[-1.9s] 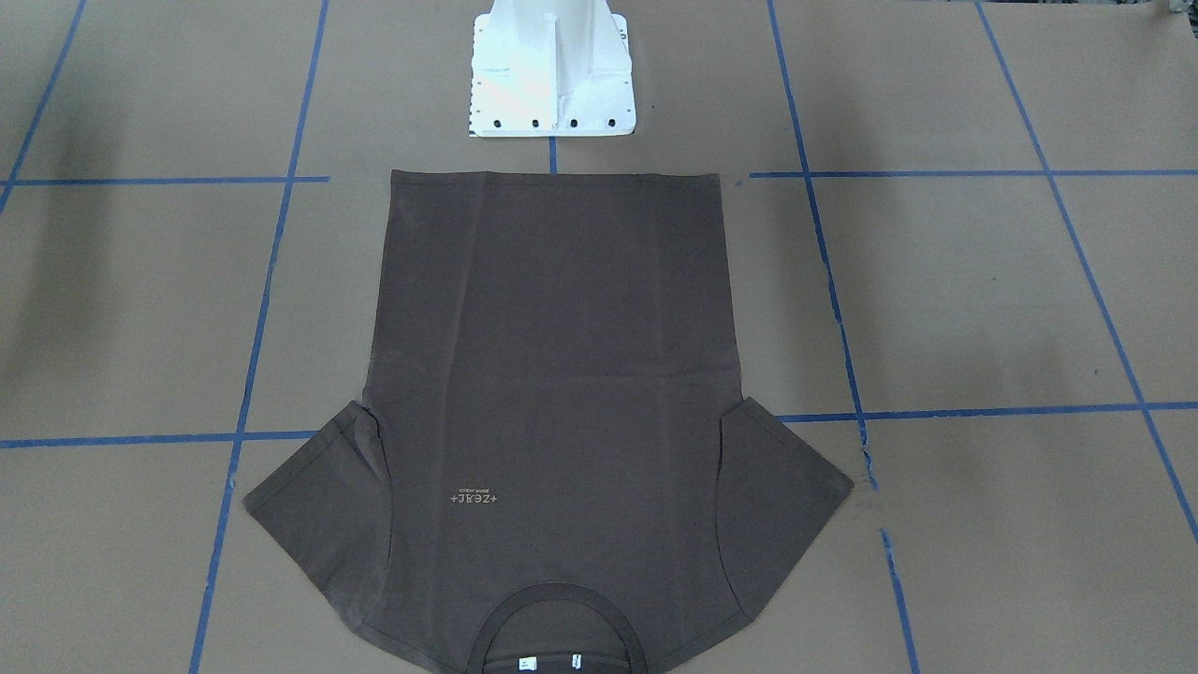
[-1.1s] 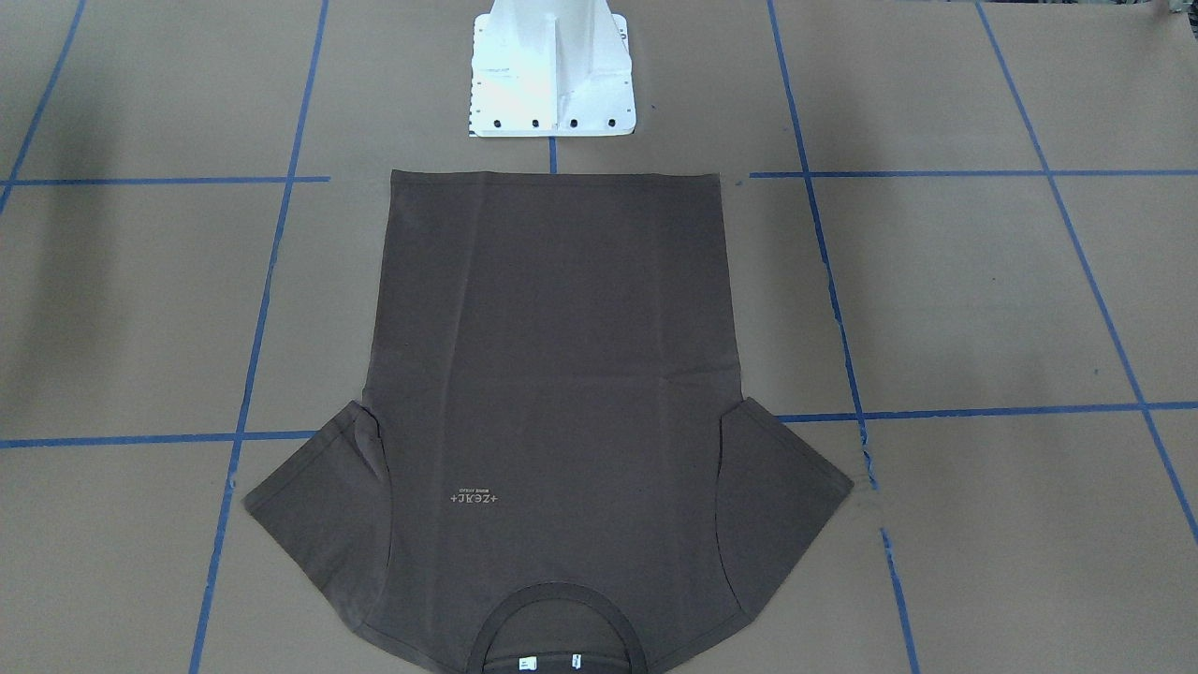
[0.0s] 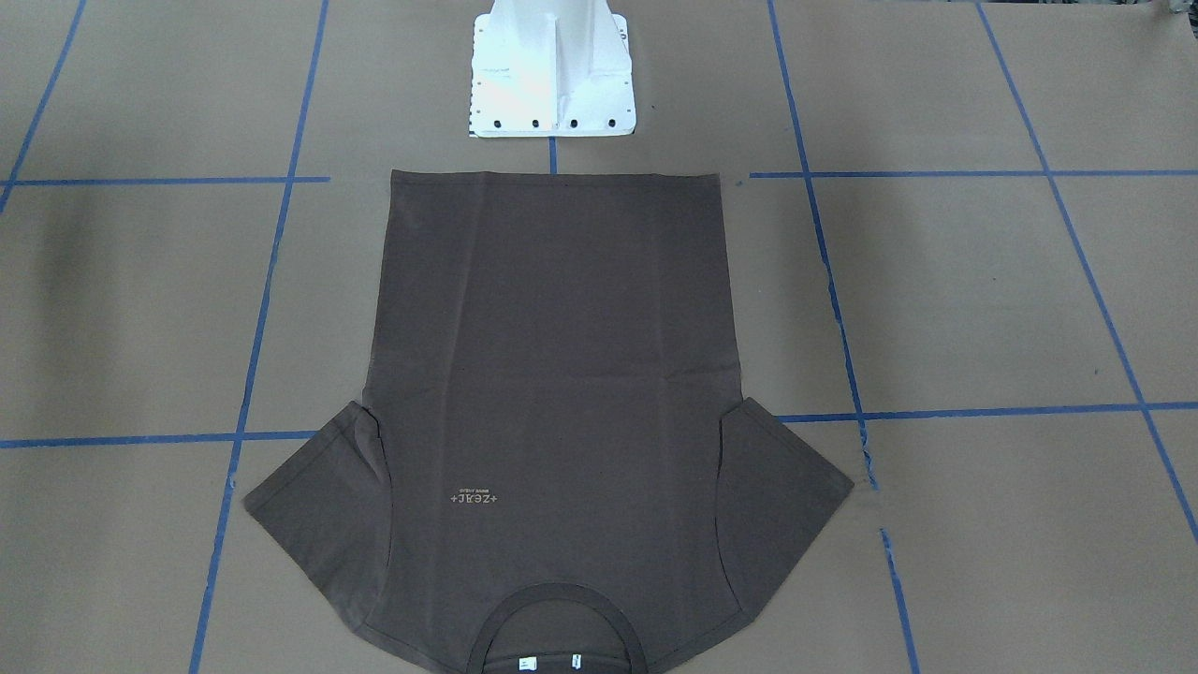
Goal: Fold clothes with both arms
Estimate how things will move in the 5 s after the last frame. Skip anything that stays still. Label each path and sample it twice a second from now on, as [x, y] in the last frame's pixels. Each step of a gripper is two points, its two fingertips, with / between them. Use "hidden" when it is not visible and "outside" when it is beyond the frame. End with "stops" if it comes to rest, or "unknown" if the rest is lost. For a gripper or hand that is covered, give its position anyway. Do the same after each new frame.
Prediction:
robot's right gripper: outside [79, 423]/[1, 437] [229, 481]/[167, 487] [278, 478]/[225, 482] [286, 485]/[242, 488] [284, 494]/[240, 496] [278, 497]/[236, 499] [265, 502]/[254, 503] [250, 509]/[250, 509] [249, 516]/[228, 517] [259, 512]/[233, 513]

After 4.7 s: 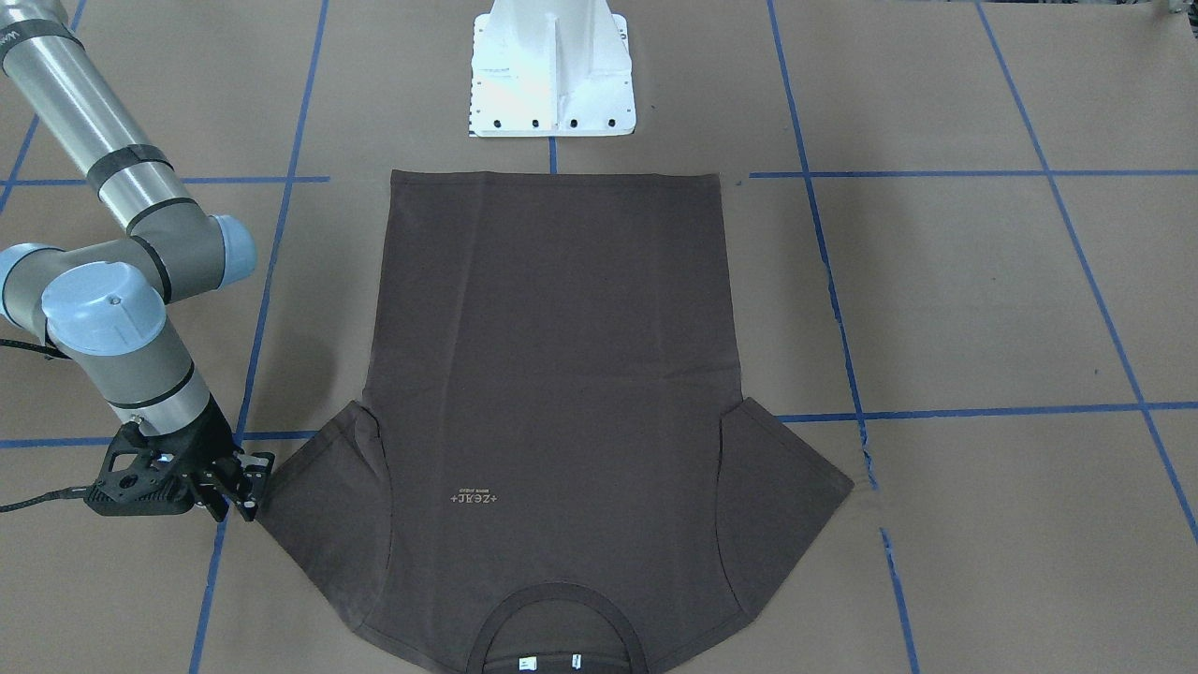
robot's left gripper: outside outside outside outside outside outside outside outside [1176, 346]/[1088, 311] [999, 420]/[948, 406] [905, 467]/[862, 464]
robot's right gripper: [254, 515]/[228, 516] [263, 509]/[237, 510] [267, 506]/[242, 507] [265, 510]/[264, 510] [341, 515]/[340, 515] [435, 498]/[433, 498] [458, 504]/[426, 500] [395, 521]/[310, 522] [104, 472]/[3, 493] outside outside

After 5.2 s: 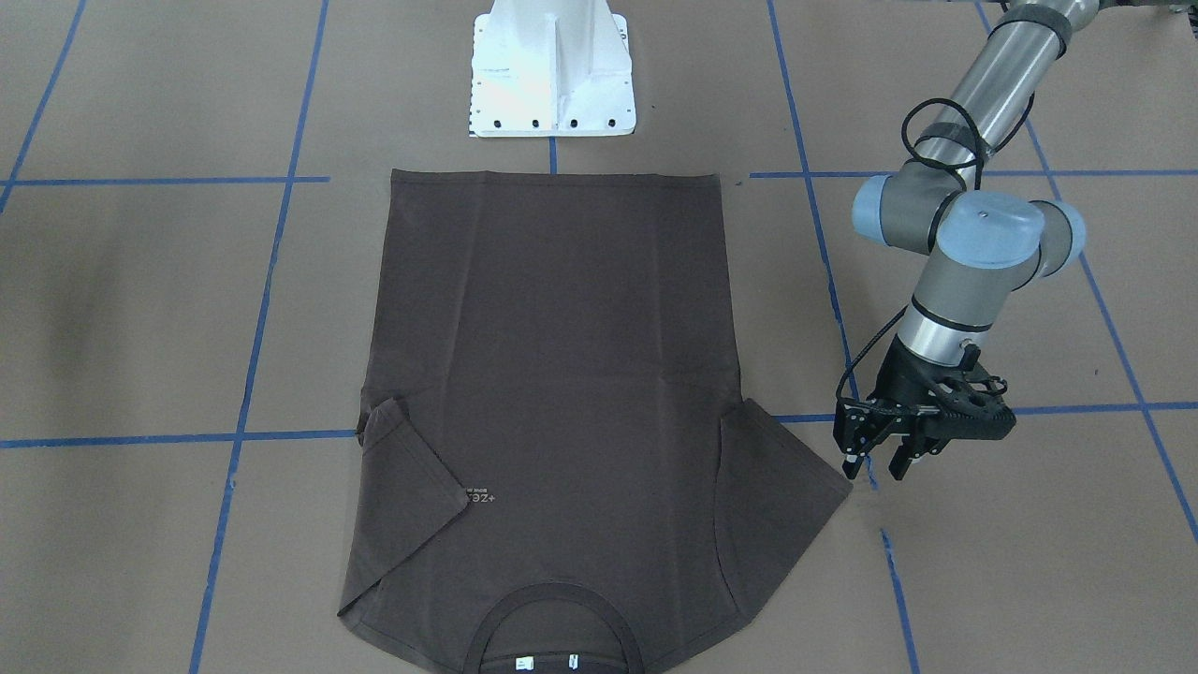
robot's left gripper: [893, 473]/[850, 472] [872, 479]/[831, 479] [863, 484]/[826, 485] [862, 488]/[825, 488] [858, 488]/[825, 489] [848, 488]/[826, 488] [814, 492]/[812, 492] [747, 496]/[746, 496] [705, 489]/[704, 489] [712, 479]/[678, 478] [720, 398]/[649, 382]
robot's right gripper: outside outside outside outside outside outside outside outside outside outside [41, 318]/outside

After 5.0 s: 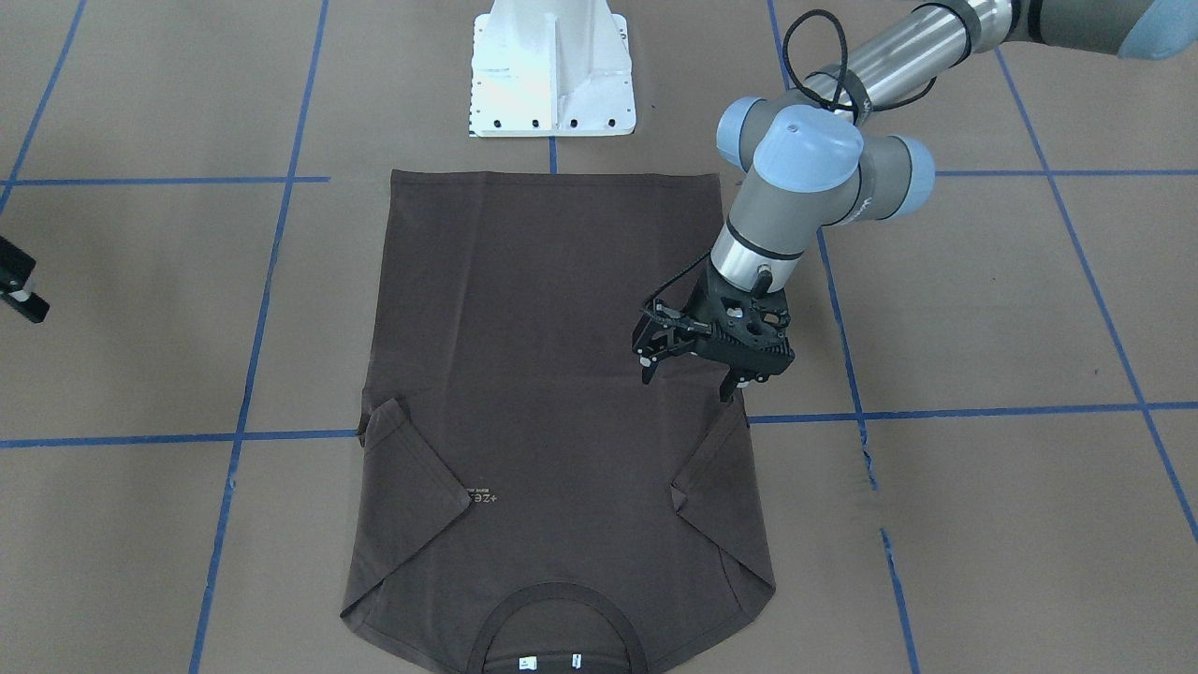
robot's left gripper: [720, 396]/[649, 379] [734, 311]/[669, 289] [727, 232]/[670, 221] [737, 192]/[702, 191] [728, 181]/[707, 182] [721, 181]/[702, 182] [714, 182]/[700, 183] [709, 182]/[708, 182] [705, 177]/[704, 177] [685, 170]/[684, 170] [678, 168]/[678, 168]
robot's right gripper: [46, 316]/outside [265, 234]/[195, 237] [368, 172]/[309, 173] [382, 153]/[326, 155] [383, 149]/[327, 151] [383, 149]/[327, 151] [384, 147]/[328, 150] [385, 145]/[328, 148] [389, 150]/[337, 150] [424, 161]/[383, 152] [430, 170]/[393, 161]

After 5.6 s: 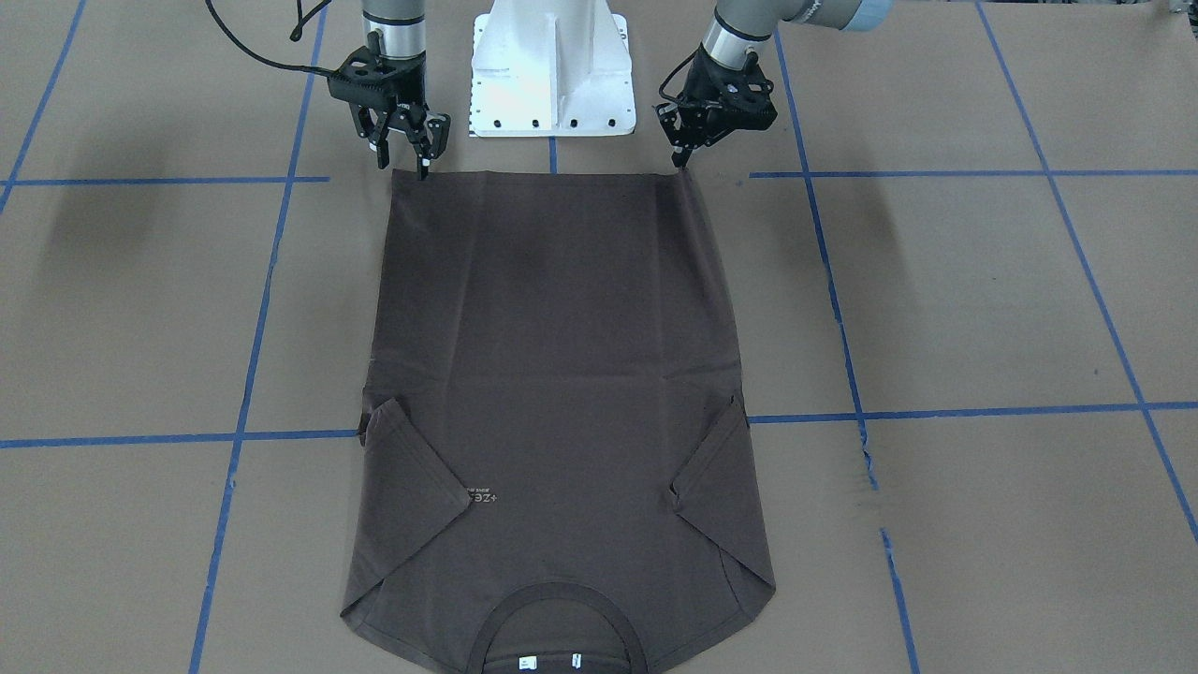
dark brown T-shirt: [556, 427] [556, 427] [556, 427] [556, 427] [554, 383] [552, 339] [555, 343] [557, 347] [560, 360] [564, 382] [565, 392]
robot's left gripper: [677, 167]/[676, 167] [677, 166]/[676, 166] [677, 166]/[676, 166] [677, 166]/[677, 166] [675, 154]/[675, 154] [670, 41]/[670, 41] [690, 36]/[689, 36] [736, 133]/[736, 133] [741, 234]/[740, 234] [747, 357]/[746, 357] [759, 414]/[758, 414]
robot's right gripper: [423, 179]/[387, 169] [421, 183]/[387, 173] [418, 184]/[389, 175] [410, 184]/[396, 180] [405, 175]/[403, 175] [379, 72]/[377, 71] [364, 52]/[362, 51] [356, 129]/[354, 128] [358, 269]/[356, 268] [374, 381]/[372, 380] [377, 442]/[375, 441]

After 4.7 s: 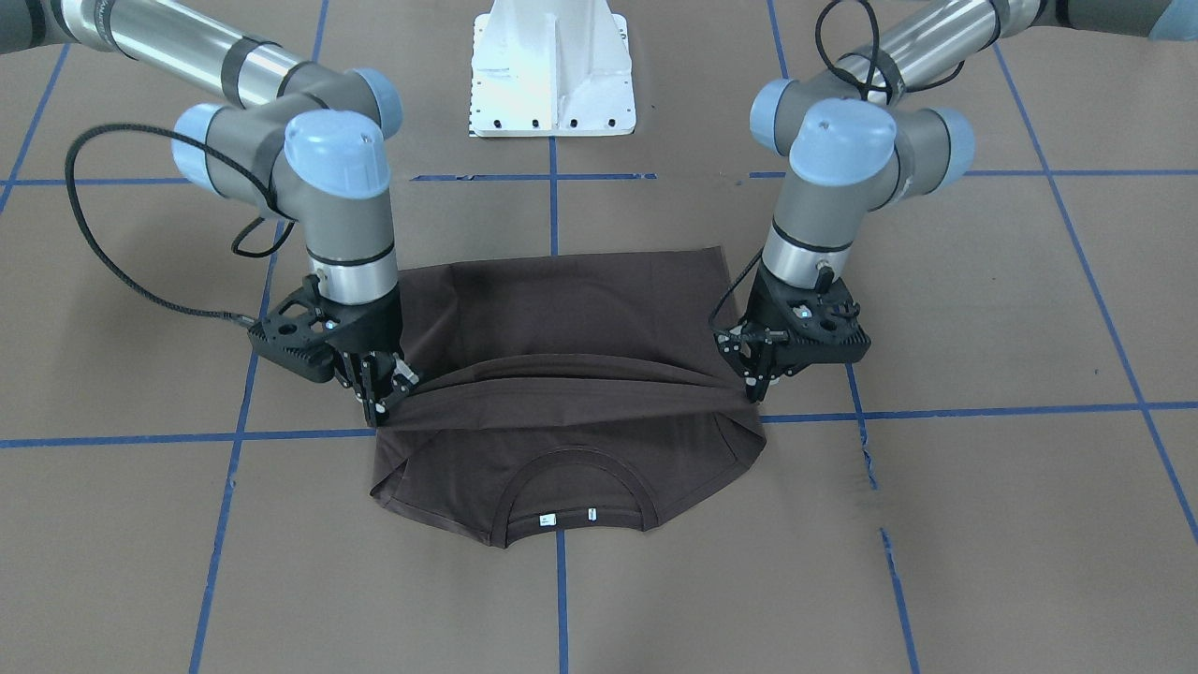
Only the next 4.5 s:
robot's left gripper: [754, 394]/[753, 394] [759, 417]/[759, 417] [761, 416]/[760, 416] [766, 416]/[757, 416] [801, 385]/[750, 378] [783, 300]/[723, 293] [738, 270]/[712, 269] [729, 263]/[706, 263] [717, 262]/[714, 262] [723, 264]/[722, 264]
robot's right gripper: [379, 419]/[377, 418] [374, 446]/[372, 445] [368, 449]/[366, 449] [365, 454]/[356, 451] [376, 456]/[320, 443] [378, 448]/[305, 435] stops

